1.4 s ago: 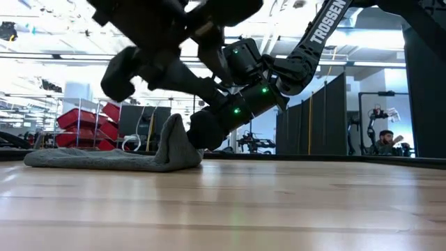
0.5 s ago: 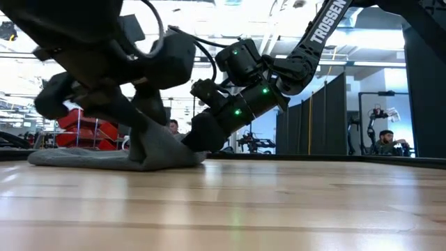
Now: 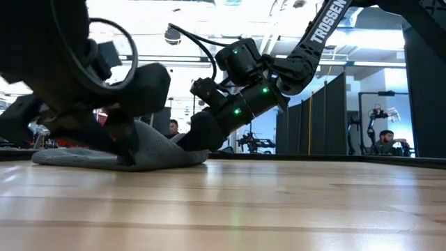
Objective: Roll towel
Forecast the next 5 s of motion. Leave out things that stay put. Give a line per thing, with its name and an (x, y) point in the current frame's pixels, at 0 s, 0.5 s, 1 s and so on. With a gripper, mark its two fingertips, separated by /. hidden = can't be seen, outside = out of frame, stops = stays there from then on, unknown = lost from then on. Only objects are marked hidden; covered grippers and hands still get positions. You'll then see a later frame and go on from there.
gray towel: (125, 152) (124, 152) (123, 153) (124, 152) (126, 152) (125, 159) (128, 158) (131, 157) (133, 157) (132, 158) (126, 155)
left gripper: (128, 158)/(138, 151) (119, 163)/(134, 157) (110, 169)/(130, 163) (108, 160)/(129, 160) (150, 114)/(169, 105) (110, 158)/(130, 158) (112, 159)/(130, 158) (113, 161)/(130, 159) (114, 162)/(130, 159) (112, 161)/(129, 159) (109, 126)/(127, 122)
right gripper: (166, 155)/(162, 152) (164, 156)/(159, 152) (162, 157)/(156, 153) (162, 158)/(155, 153) (162, 158)/(155, 153) (162, 158)/(155, 153) (170, 155)/(162, 150) (178, 152)/(170, 148) (183, 149)/(175, 146) (177, 151)/(169, 147) (173, 152)/(166, 147)

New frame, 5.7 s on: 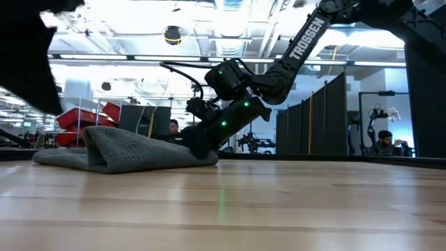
left gripper: (56, 114)/(63, 112) (68, 152)/(74, 148) (102, 150)/(107, 146) (115, 159)/(122, 150) (116, 158)/(120, 137) (115, 159)/(120, 138) (115, 160)/(120, 139) (100, 170)/(108, 157) (89, 147)/(97, 141) (109, 143)/(114, 138) (117, 140)/(122, 136)

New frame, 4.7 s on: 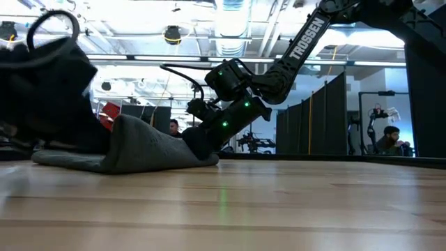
gray towel: (125, 151) (125, 150) (125, 149) (125, 151) (123, 153) (121, 155) (118, 156) (115, 158) (144, 161) (186, 163) (195, 164)
left gripper: (122, 153)/(127, 149) (114, 132)/(120, 128) (107, 110)/(112, 106) (118, 112)/(124, 108) (125, 133)/(132, 129) (109, 142)/(116, 139) (93, 151)/(100, 148) (77, 160)/(84, 158) (82, 160)/(89, 158) (111, 134)/(118, 130) (144, 140)/(150, 136)
right gripper: (172, 153)/(165, 148) (172, 153)/(165, 148) (172, 153)/(165, 148) (172, 153)/(165, 148) (172, 153)/(165, 148) (168, 143)/(163, 139) (165, 132)/(160, 129) (161, 122)/(157, 120) (203, 148)/(198, 145) (227, 111)/(223, 108) (273, 150)/(268, 147)

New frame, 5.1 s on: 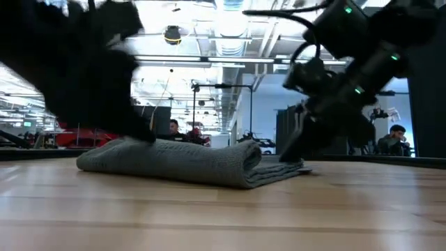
gray towel: (195, 164) (268, 169) (270, 169) (262, 169) (254, 168) (247, 164) (248, 162) (252, 162) (253, 162) (252, 164) (256, 165)
left gripper: (151, 143)/(156, 139) (155, 149)/(163, 146) (168, 89)/(175, 84) (175, 142)/(180, 137) (149, 150)/(154, 146) (139, 168)/(144, 164) (149, 179)/(153, 175) (156, 178)/(161, 174) (157, 179)/(162, 174) (155, 178)/(160, 174) (159, 174)/(164, 170)
right gripper: (284, 162)/(279, 160) (351, 170)/(344, 166) (291, 151)/(286, 148) (246, 171)/(242, 166) (231, 164)/(226, 158) (215, 153)/(211, 147) (208, 156)/(205, 150) (216, 169)/(213, 163) (225, 143)/(221, 138) (221, 133)/(217, 127) (225, 150)/(220, 144)

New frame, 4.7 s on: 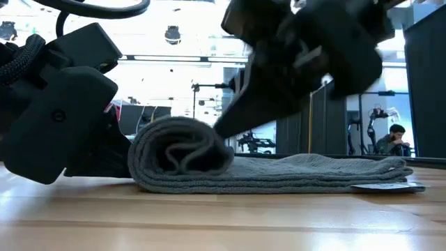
gray towel: (252, 165) (258, 166) (258, 163) (261, 162) (262, 161) (263, 159) (262, 159) (262, 158) (264, 158) (266, 158) (268, 159)
left gripper: (155, 177)/(160, 173) (163, 172)/(167, 168) (167, 172)/(172, 168) (167, 175)/(172, 171) (170, 175)/(175, 171) (178, 178)/(183, 174) (179, 181)/(184, 176) (179, 183)/(183, 178) (179, 185)/(184, 180) (181, 186)/(186, 180) (183, 187)/(188, 181)
right gripper: (217, 139)/(213, 132) (230, 158)/(225, 152) (220, 150)/(216, 145) (233, 148)/(229, 143) (224, 153)/(220, 148) (217, 152)/(214, 146) (218, 175)/(214, 169) (236, 143)/(231, 138) (241, 130)/(237, 124) (239, 128)/(235, 122) (237, 127)/(233, 121)

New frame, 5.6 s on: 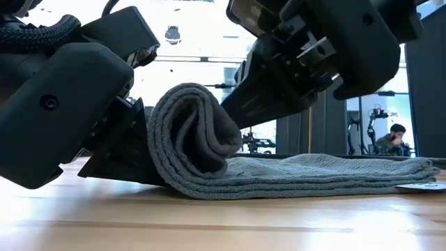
gray towel: (265, 158) (269, 158) (268, 158) (270, 158) (271, 159) (272, 159) stops
left gripper: (182, 187)/(187, 181) (167, 169)/(172, 164) (147, 161)/(156, 154) (151, 162)/(161, 155) (161, 168)/(169, 163) (167, 174)/(174, 170) (169, 174)/(175, 170) (171, 175)/(178, 171) (174, 177)/(181, 173) (171, 173)/(179, 168) (165, 165)/(173, 159)
right gripper: (218, 131)/(214, 124) (249, 116)/(244, 111) (254, 121)/(249, 114) (247, 127)/(242, 120) (244, 130)/(239, 123) (249, 128)/(244, 121) (227, 145)/(223, 139) (230, 144)/(226, 138) (240, 137)/(236, 130) (246, 134)/(241, 127) (238, 128)/(234, 121)

